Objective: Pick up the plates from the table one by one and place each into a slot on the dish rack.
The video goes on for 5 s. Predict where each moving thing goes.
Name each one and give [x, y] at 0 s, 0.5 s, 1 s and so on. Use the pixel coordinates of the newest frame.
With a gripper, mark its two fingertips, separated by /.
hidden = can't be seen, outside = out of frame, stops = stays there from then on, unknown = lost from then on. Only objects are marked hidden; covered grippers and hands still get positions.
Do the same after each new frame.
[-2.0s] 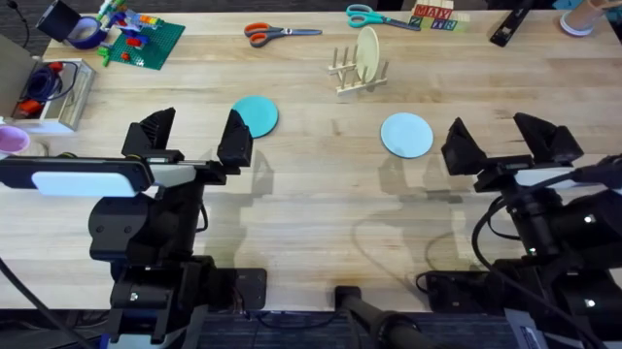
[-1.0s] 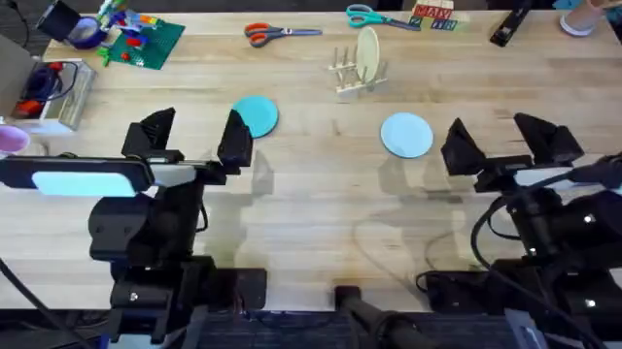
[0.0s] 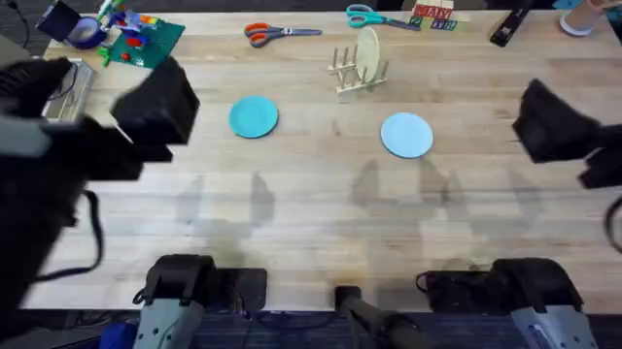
robot's left gripper: [65, 58]/[160, 56] [60, 25]/[158, 23] [91, 36]/[177, 34] [131, 36]/[141, 36] [141, 37]/[141, 37] [225, 51]/[225, 51] [284, 60]/[284, 60] [343, 71]/[343, 71] [375, 99]/[375, 99] [395, 111]/[395, 111] [395, 117]/[395, 117]
robot's right gripper: [540, 83]/outside [567, 48]/outside [538, 64]/[620, 58] [533, 64]/[614, 58] stops

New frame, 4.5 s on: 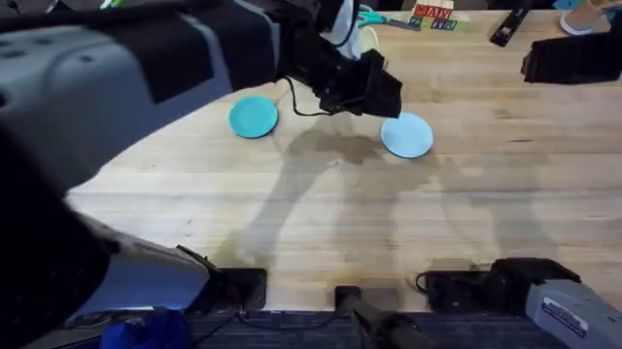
robot's left gripper: [395, 111]/[395, 111] [395, 117]/[395, 117] [393, 127]/[393, 127] [393, 124]/[393, 124] [390, 124]/[391, 124] [391, 124]/[391, 124] [387, 131]/[387, 131] [390, 135]/[390, 135] stops
robot's right gripper: [533, 64]/[614, 58] [533, 64]/[614, 58] [533, 64]/[614, 58] [525, 65]/[603, 60] [525, 65]/[603, 60] [525, 65]/[603, 60] [525, 65]/[603, 60] [525, 69]/[602, 63] [498, 77]/[561, 78] [471, 99]/[512, 108] [432, 119]/[461, 129]

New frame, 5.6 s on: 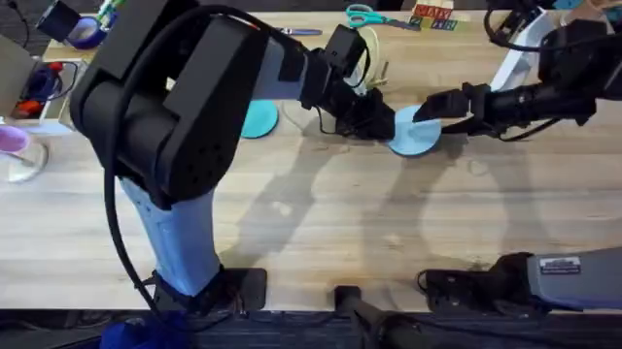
light blue plate: [414, 130] [414, 130] [414, 130] [414, 130] [414, 129] [413, 128] [414, 127] [423, 121] [446, 100] [467, 84] [491, 54]
robot's left gripper: [390, 135]/[390, 135] [390, 135]/[390, 135] [390, 135]/[390, 135] [390, 135]/[390, 135] [389, 135]/[389, 135] [389, 135]/[389, 135] [389, 135]/[389, 135] [372, 121]/[372, 121] [340, 95]/[340, 95] [302, 78]/[302, 78] [271, 75]/[271, 75]
robot's right gripper: [417, 119]/[441, 130] [413, 115]/[436, 125] [408, 119]/[431, 130] [411, 120]/[429, 129] [420, 124]/[421, 124] [420, 123]/[420, 123] [420, 123]/[420, 123] [431, 114]/[431, 114] [457, 93]/[457, 93] [483, 75]/[483, 75] [509, 41]/[509, 41]

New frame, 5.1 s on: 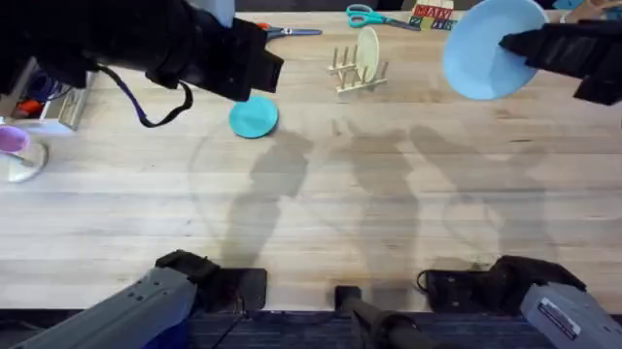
light blue plate: [496, 47] [462, 56] [420, 45] [395, 23] [386, 13] [374, 23] [374, 26] [377, 26] [374, 8] [366, 25] [365, 31]
robot's left gripper: [267, 73]/[267, 73] [263, 78]/[263, 78] [234, 73]/[288, 92] stops
robot's right gripper: [511, 39]/[511, 39] [480, 49]/[480, 49] [410, 39]/[410, 39] [405, 4]/[405, 4] outside [376, 8]/[376, 8] [381, 13]/[381, 13] [384, 11]/[384, 11] outside [372, 13]/[372, 13] [371, 17]/[371, 17]

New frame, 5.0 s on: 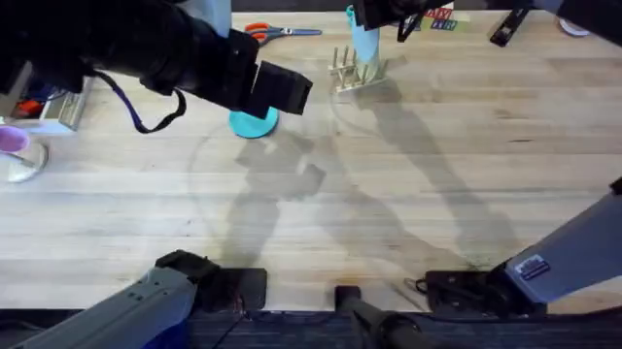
light blue plate: [365, 31] [366, 32] [366, 35] [365, 38] [365, 43] [363, 51] [361, 54] stops
robot's right gripper: [371, 17]/[371, 17] [372, 20]/[372, 20] [372, 21]/[372, 21] [370, 25]/[370, 25] [369, 31]/[369, 31] [367, 38]/[367, 38] [367, 39]/[367, 39] [364, 41]/[368, 40] [364, 41]/[369, 39] [375, 4]/[383, 2] [373, 23]/[430, 3]

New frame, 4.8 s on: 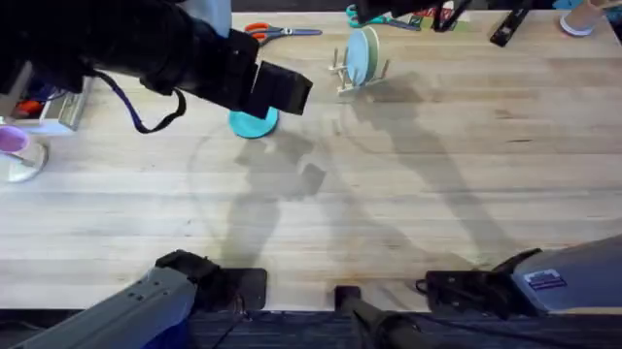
robot's left gripper: [231, 72]/[290, 92] [231, 72]/[290, 92] [232, 73]/[288, 92] [261, 97]/[261, 97] [243, 94]/[243, 94] [229, 99]/[229, 99] [230, 101]/[230, 101] [229, 100]/[229, 100] [228, 95]/[228, 95] [232, 101]/[233, 101] [228, 103]/[228, 103]
robot's right gripper: [373, 12]/outside [392, 39]/[452, 17] [409, 41]/[474, 22] stops

